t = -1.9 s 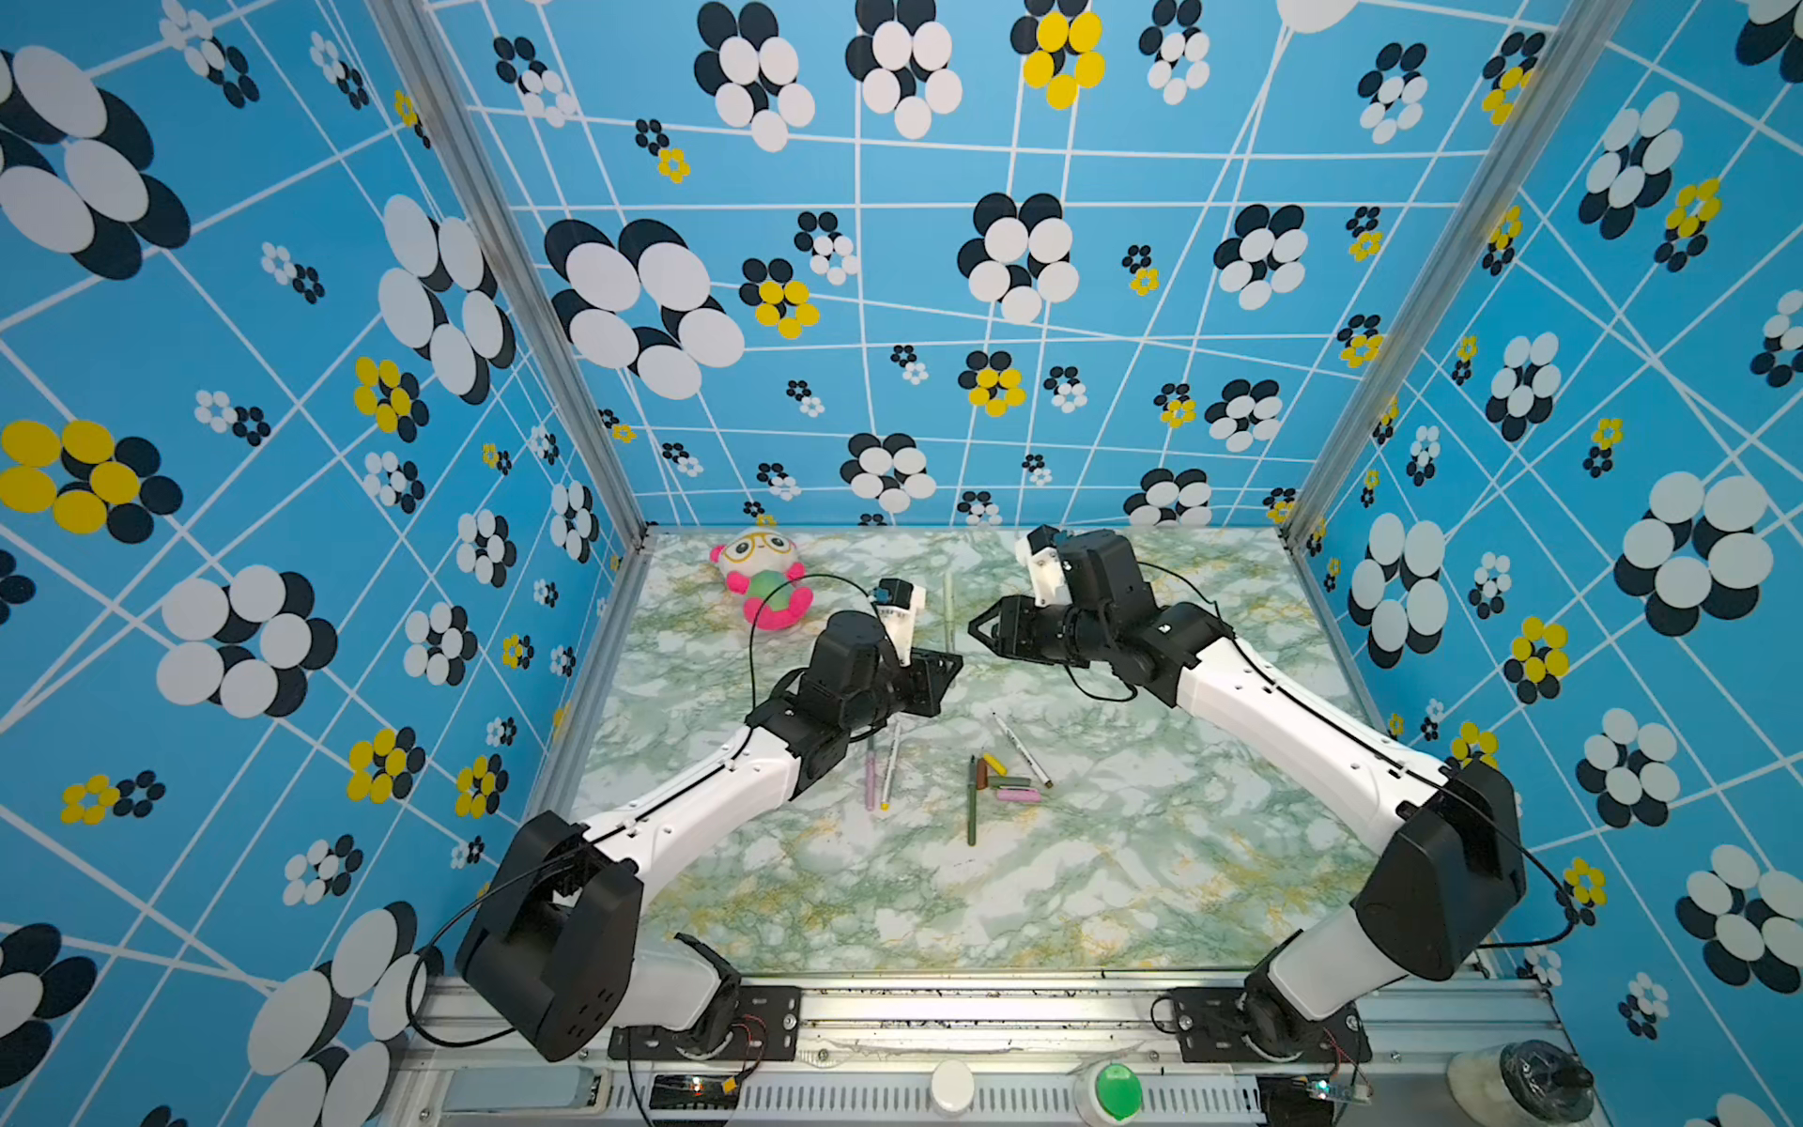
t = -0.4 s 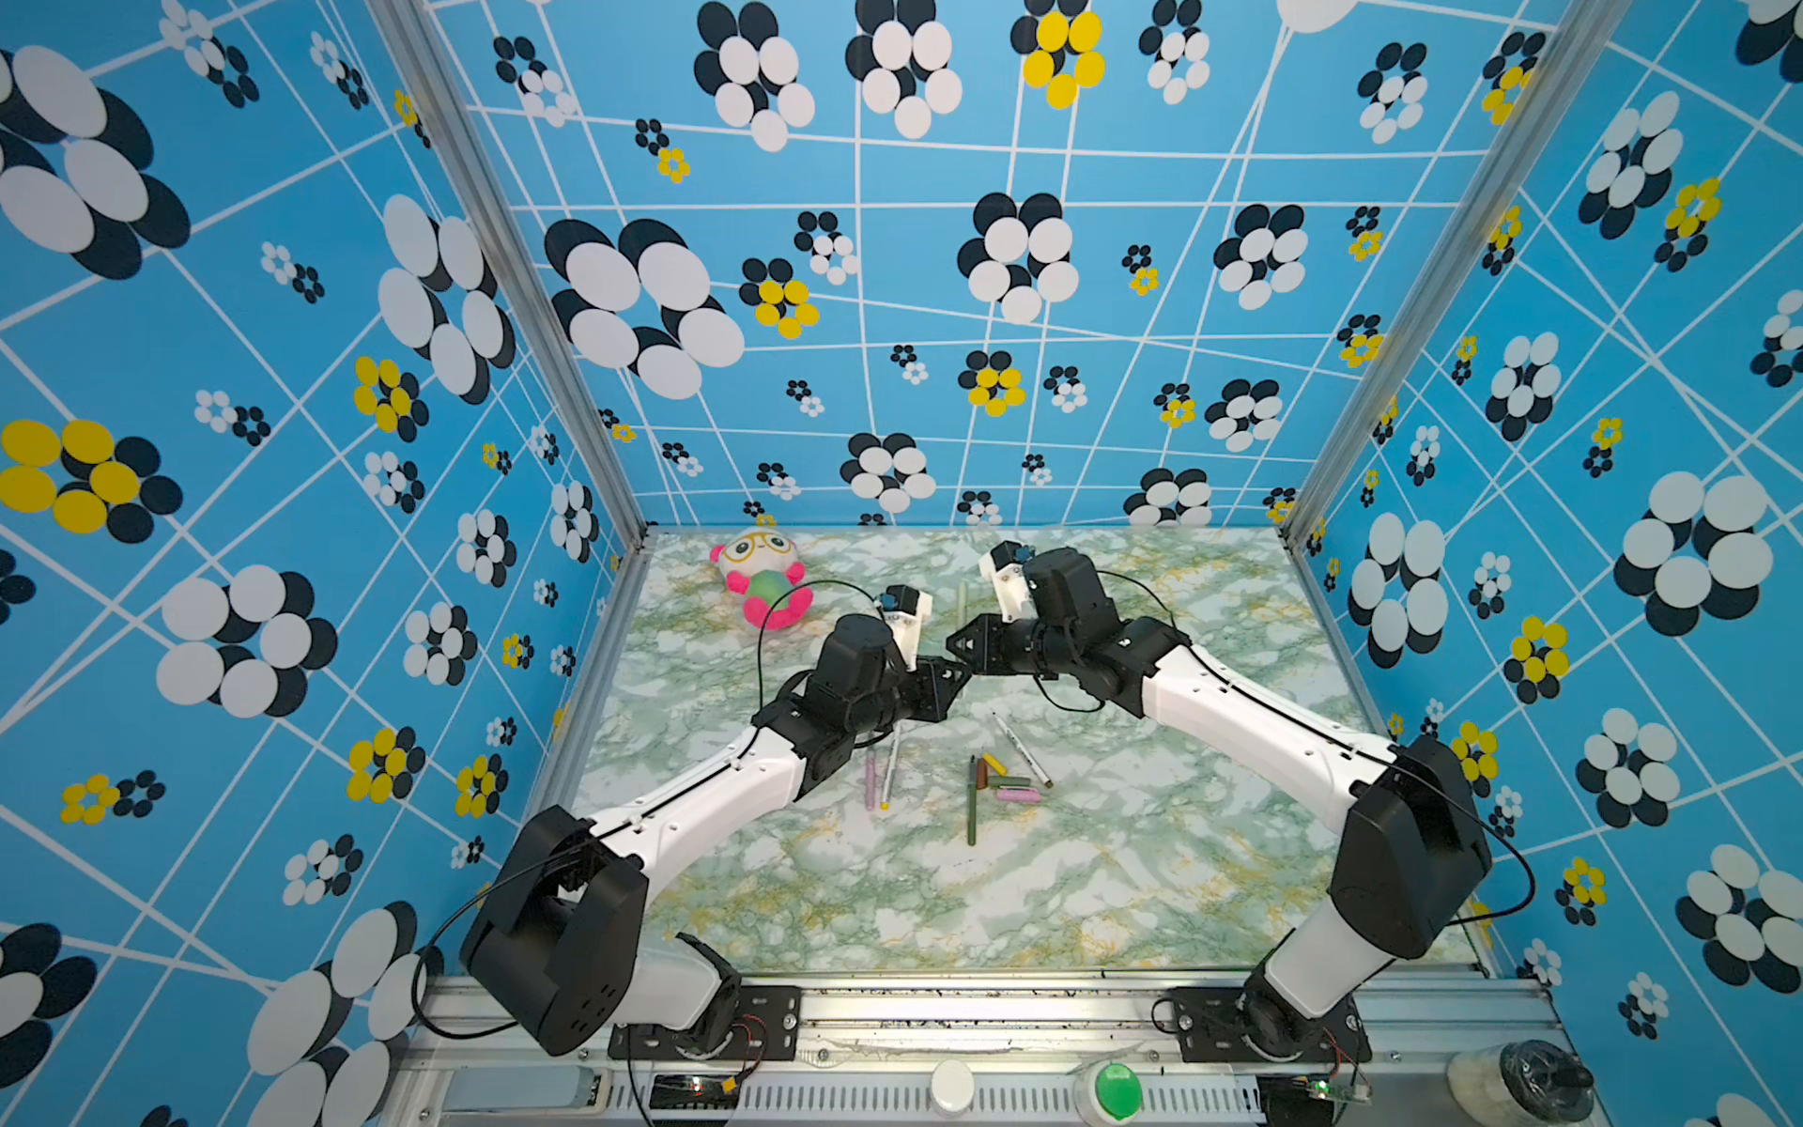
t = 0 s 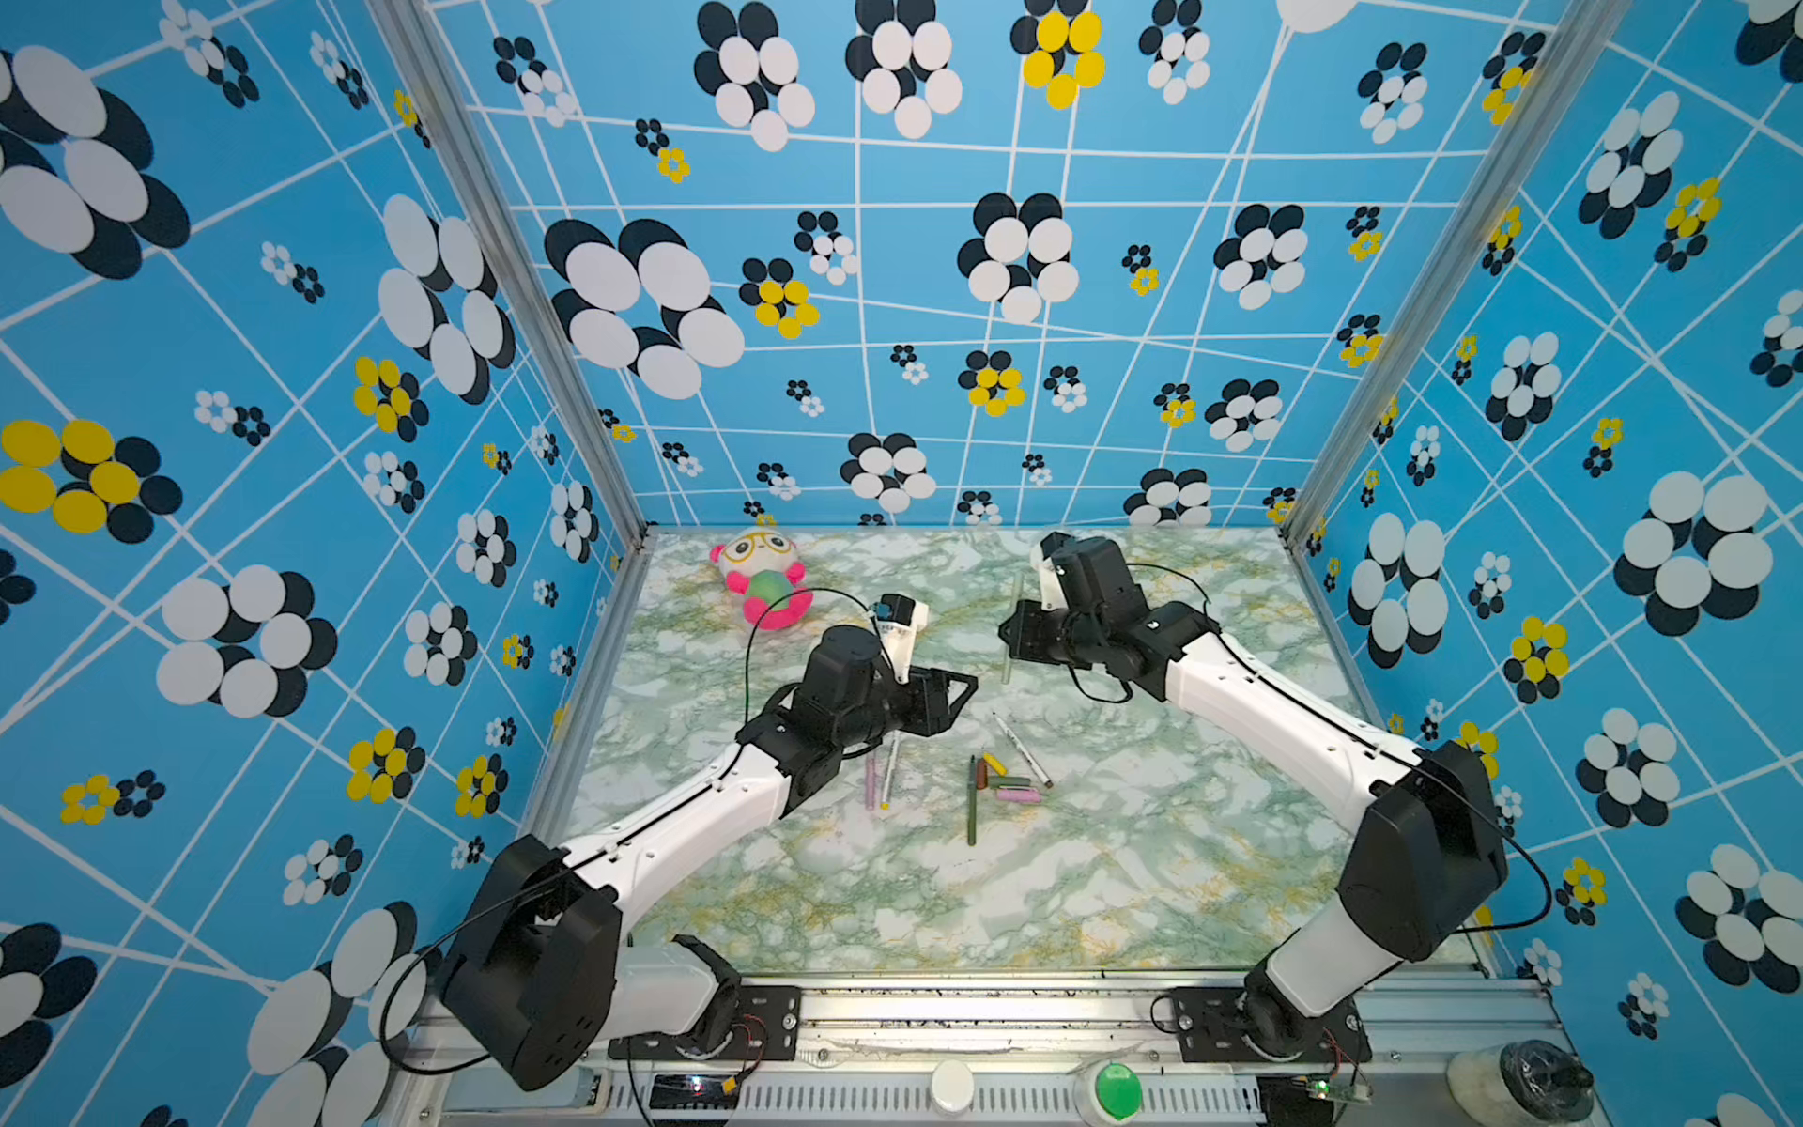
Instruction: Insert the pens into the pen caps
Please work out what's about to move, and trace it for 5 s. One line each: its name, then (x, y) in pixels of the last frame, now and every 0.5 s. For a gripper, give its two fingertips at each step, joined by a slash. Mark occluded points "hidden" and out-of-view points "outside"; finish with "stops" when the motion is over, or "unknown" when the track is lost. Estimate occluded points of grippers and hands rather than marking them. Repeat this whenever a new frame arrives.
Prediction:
light green pen: (1006, 640) (1072, 665) (1111, 701) (1127, 715) stops
robot's left gripper: (946, 678)/(977, 684) (930, 677)/(983, 696) (924, 673)/(981, 695) (924, 673)/(981, 695) (925, 672)/(983, 693) (913, 669)/(973, 690) (878, 651)/(940, 668) (872, 680)/(932, 697) stops
robot's right gripper: (1003, 631)/(1009, 632) (1075, 669)/(1083, 669) (1106, 702)/(1113, 701) (1126, 715)/(1134, 714) (1121, 720)/(1138, 720) (1119, 720)/(1141, 719) (1106, 648)/(1130, 650) (1018, 720)/(1041, 715) (1007, 747)/(1025, 741) (1012, 739)/(1018, 737) (1002, 701)/(1007, 699)

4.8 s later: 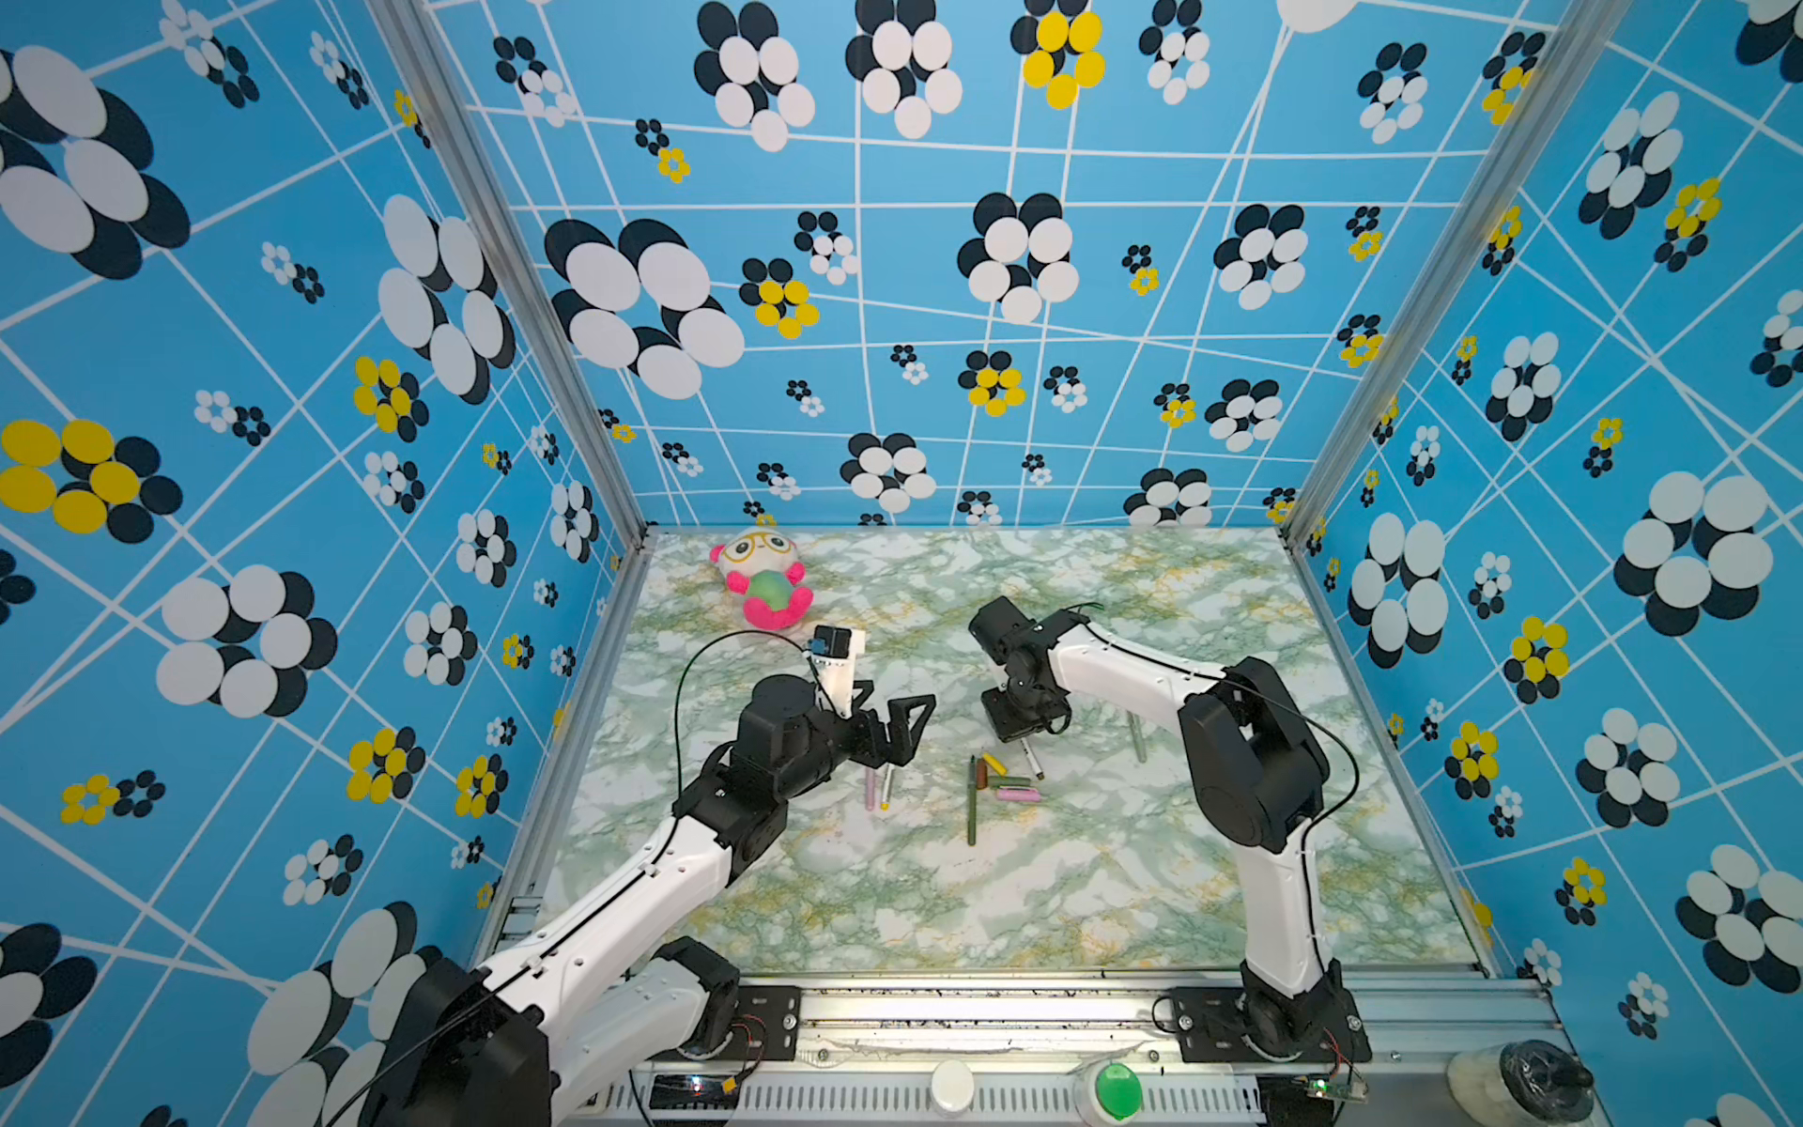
white pen: (1023, 738) (979, 690) (952, 663) (946, 658) (944, 656) (929, 658) (889, 677) (873, 713) stops
dark green pen: (972, 800) (972, 800) (972, 800) (972, 800) (972, 800) (972, 800) (972, 800) (972, 800) (967, 801) (949, 802) (932, 803)
robot's left gripper: (875, 686)/(933, 701) (913, 697)/(961, 714) (940, 688)/(968, 689) (949, 678)/(964, 676) (955, 677)/(961, 676) (947, 675)/(951, 675) (894, 695)/(899, 695) (882, 733)/(888, 732) stops
robot's right gripper: (1013, 728)/(1018, 727) (969, 638)/(973, 638) (945, 646)/(948, 646) (940, 643)/(943, 643) (940, 642)/(943, 642) (938, 644)/(949, 645) (982, 706)/(992, 706) (976, 791)/(996, 789) (965, 800)/(988, 798) (934, 774)/(957, 773) (931, 762)/(956, 754)

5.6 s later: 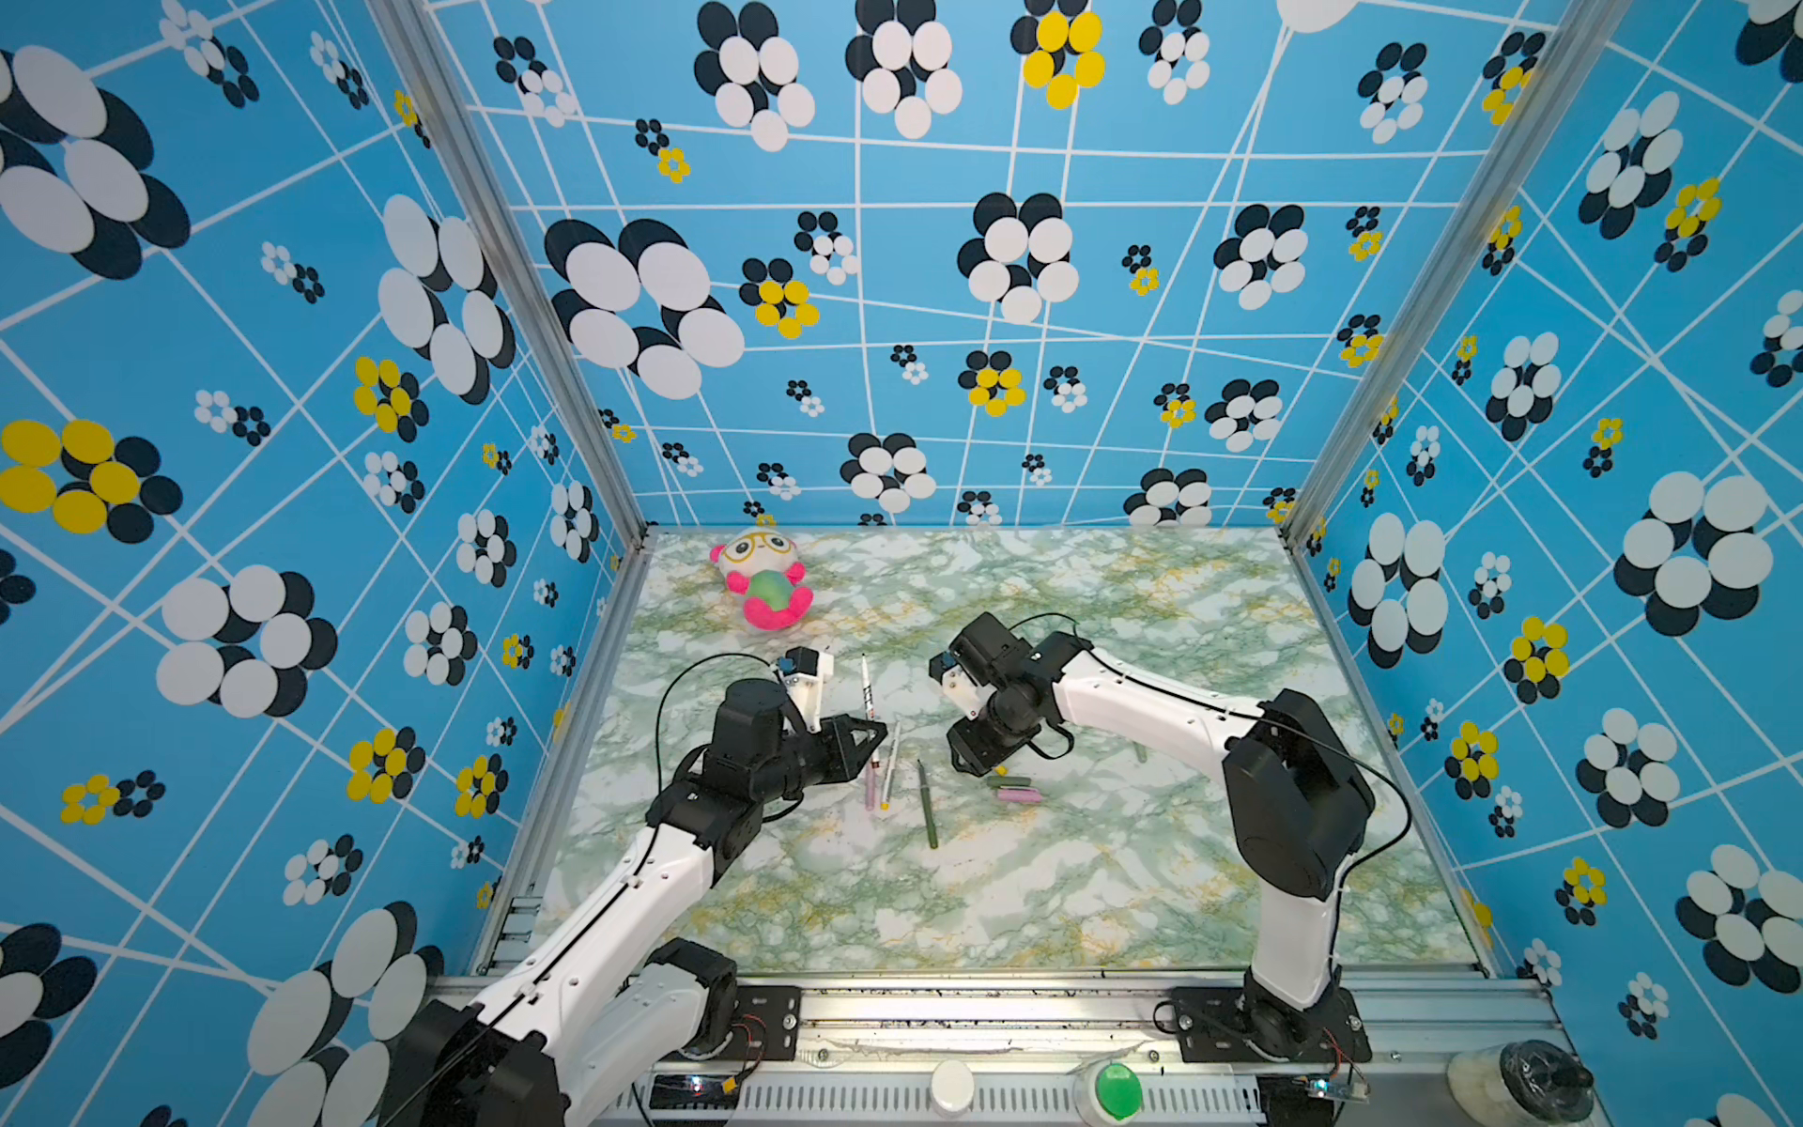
white pen: (870, 710) (870, 712) (870, 714) (870, 715) (873, 718) (879, 722) (884, 724) (894, 722) (921, 730) (958, 726) (969, 719)
brown pen cap: (961, 772) (958, 774) (954, 760) (949, 743) (949, 735) hidden hidden hidden hidden (992, 642) (979, 648)
robot's left gripper: (879, 731)/(885, 730) (879, 732)/(885, 731) (879, 732)/(885, 731) (878, 731)/(883, 730) (887, 741)/(893, 740) (891, 744)/(897, 743) (892, 745)/(897, 744) (898, 747)/(904, 747) (926, 756)/(932, 756) (967, 751)/(973, 751) (975, 744)/(981, 745)
robot's right gripper: (957, 766)/(981, 749) (957, 788)/(981, 772) (939, 775)/(962, 760) (929, 735)/(952, 722) (951, 742)/(972, 729) (961, 736)/(974, 729) (964, 737)/(971, 733) (967, 734)/(972, 732) (998, 664)/(1003, 663) (992, 634)/(997, 635) (976, 643)/(981, 645)

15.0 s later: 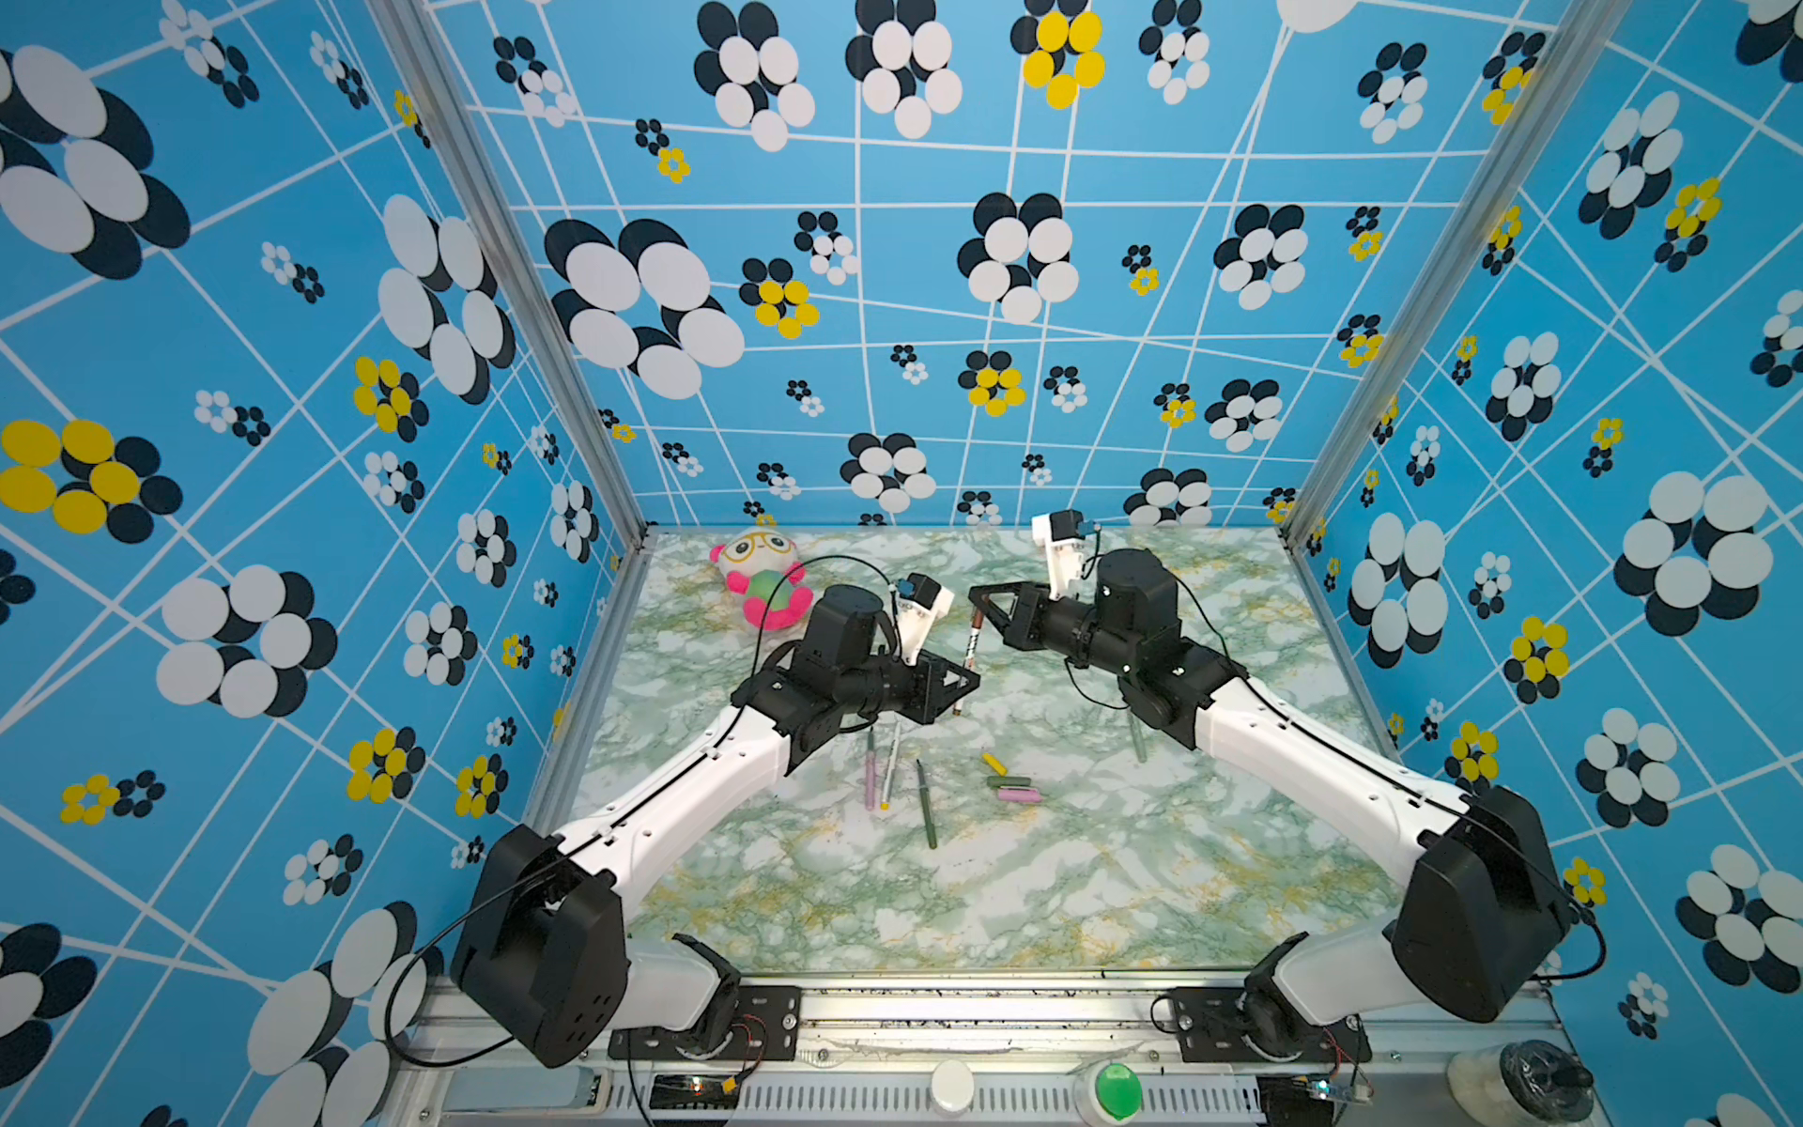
white pen: (969, 662) (961, 672) (958, 675) (958, 673) (961, 673) (975, 671) (1048, 682) (1076, 706) (1090, 721) stops
brown pen cap: (975, 614) (963, 620) (956, 619) (958, 620) (961, 620) (975, 617) (1048, 634) (1072, 661) (1086, 681) stops
robot's left gripper: (972, 674)/(978, 677) (969, 705)/(975, 708) (968, 689)/(974, 691) (970, 691)/(976, 693) (970, 693)/(976, 695) (961, 691)/(993, 702) (925, 700)/(968, 722) stops
robot's right gripper: (969, 597)/(973, 597) (984, 596)/(1000, 595) (969, 659)/(987, 656) (958, 660)/(970, 658) (952, 661)/(956, 660) (967, 656)/(971, 655) (1044, 670)/(1049, 670) (1076, 710)/(1081, 710) stops

